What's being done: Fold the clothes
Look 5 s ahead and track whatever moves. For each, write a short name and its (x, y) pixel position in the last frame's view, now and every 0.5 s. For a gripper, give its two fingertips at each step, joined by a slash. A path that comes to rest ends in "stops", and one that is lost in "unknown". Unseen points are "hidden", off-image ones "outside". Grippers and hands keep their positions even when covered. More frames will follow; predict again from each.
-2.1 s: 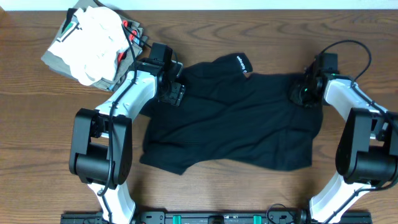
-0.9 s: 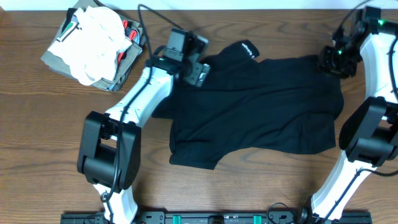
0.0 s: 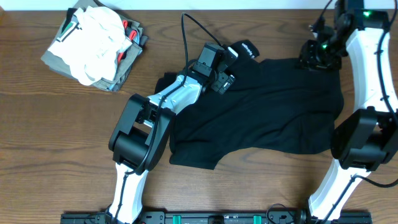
robot's left gripper: (211, 60)/(230, 77) (216, 69)/(220, 72) (204, 55)/(206, 56) (174, 13)/(187, 17) (159, 34)/(186, 43) (140, 66)/(174, 69) (148, 111)/(179, 109) (158, 150)/(181, 145) (177, 154)/(181, 153) (173, 151)/(174, 151) (174, 146)/(175, 146)
robot's right gripper: (294, 66)/(307, 69) (285, 67)/(298, 69) (285, 68)/(298, 70) (285, 69)/(299, 72) (287, 70)/(297, 71) (316, 73)/(331, 77) (319, 115)/(339, 124) (306, 135)/(322, 145) (306, 134)/(320, 144) (314, 140)/(326, 151) (312, 129)/(325, 142)

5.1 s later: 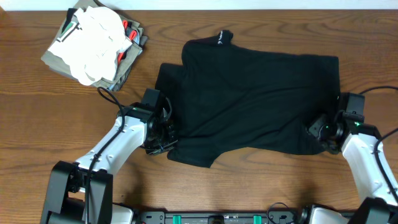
black t-shirt: (245, 100) (246, 99) (247, 98) (247, 96) (248, 94) stops
robot's left gripper: (174, 146)/(175, 146) (175, 145)/(175, 144) (167, 134)/(167, 134) (160, 131)/(160, 131) (157, 114)/(158, 114) (164, 86)/(165, 86) (174, 88)/(174, 88) (171, 85)/(171, 85) (170, 86)/(171, 86) (156, 93)/(182, 89) (159, 104)/(162, 103)
robot's right gripper: (312, 128)/(325, 140) (312, 130)/(318, 135) (325, 144)/(326, 144) (333, 161)/(333, 161) (341, 147)/(341, 147) (342, 132)/(342, 132) (340, 124)/(340, 124) (327, 112)/(327, 112) (327, 113)/(327, 113) (325, 99)/(336, 108) (329, 99)/(329, 99)

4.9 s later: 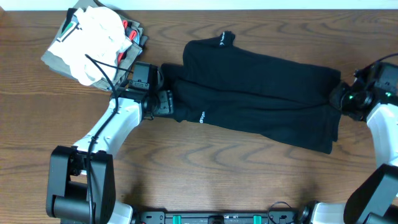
robot's left gripper: (154, 105)/(168, 103) (162, 111)/(162, 111) (152, 122)/(153, 122) (138, 138)/(138, 137) (138, 115)/(139, 115) (157, 97)/(158, 97) (187, 44)/(196, 46) (204, 22)/(220, 26) (219, 28)/(236, 33) (220, 34)/(225, 35) (213, 32)/(217, 33)
robot's right gripper: (331, 98)/(331, 98) (325, 101)/(325, 101) (325, 100)/(325, 100) (325, 99)/(329, 102) (315, 116)/(315, 116) (307, 127)/(307, 127) (304, 75)/(317, 78) (305, 75)/(317, 78) stops

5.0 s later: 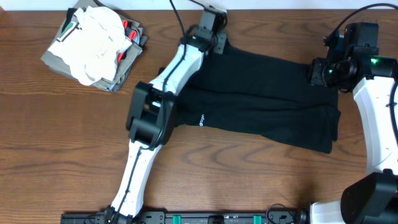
black t-shirt: (248, 94) (248, 94) (248, 94) (248, 95) (248, 96) (248, 98) (248, 101) (247, 103) (245, 107) (244, 110) (244, 110)
robot's left gripper: (213, 32)/(217, 33) (207, 36)/(209, 37) (206, 40)/(208, 40) (207, 42)/(208, 43) (205, 46)/(207, 47) (205, 47)/(206, 47) (195, 50)/(195, 50) (187, 63)/(188, 63) (181, 82)/(182, 82) (178, 103)/(180, 103) (168, 101)/(189, 107)
robot's right gripper: (307, 73)/(319, 75) (303, 74)/(315, 76) (316, 69)/(329, 73) (324, 65)/(338, 69) (331, 70)/(343, 75) (334, 70)/(334, 70) (338, 69)/(338, 69) (339, 77)/(339, 77) (336, 83)/(336, 83) (333, 106)/(335, 107) (331, 105)/(345, 112)

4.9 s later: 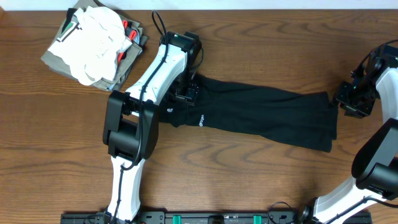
black t-shirt: (244, 110) (244, 110) (244, 110) (245, 110) (261, 112) (250, 109) (238, 108) (233, 106) stops
robot's left gripper: (168, 101)/(189, 107) (152, 78)/(183, 85) (131, 74)/(164, 77) (130, 76)/(163, 79) (130, 77)/(163, 80) (130, 77)/(163, 79) (131, 75)/(164, 78) (132, 73)/(165, 76) stops
robot's right gripper: (331, 105)/(345, 113) (324, 115)/(340, 123) (320, 118)/(337, 128) (328, 123)/(328, 123) (352, 119)/(352, 119) (301, 106)/(302, 106) (268, 93)/(268, 93) (241, 100)/(253, 101) (257, 107)/(270, 107) (253, 113)/(253, 113) (224, 116)/(230, 115)

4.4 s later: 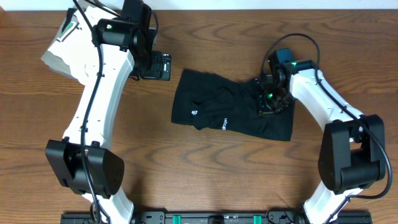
black t-shirt: (233, 106) (233, 106) (233, 106) (233, 106) (233, 106) (233, 106) (224, 105) (215, 105) (228, 109) (241, 113) (244, 112)
robot's left gripper: (133, 71)/(165, 73) (133, 70)/(165, 73) (134, 70)/(166, 72) (161, 84)/(186, 90) (175, 91)/(192, 98) (187, 95)/(189, 96) (169, 94)/(170, 94) (166, 86)/(167, 86) (179, 83)/(179, 83) (258, 98)/(259, 98) (275, 100)/(279, 105)
robot's right gripper: (259, 115)/(260, 115) (227, 115)/(230, 114) (232, 104)/(242, 103) (261, 100)/(274, 102) (264, 103)/(277, 104) (266, 103)/(280, 104) (272, 101)/(272, 101) (264, 108)/(264, 108) (260, 112)/(260, 112) stops

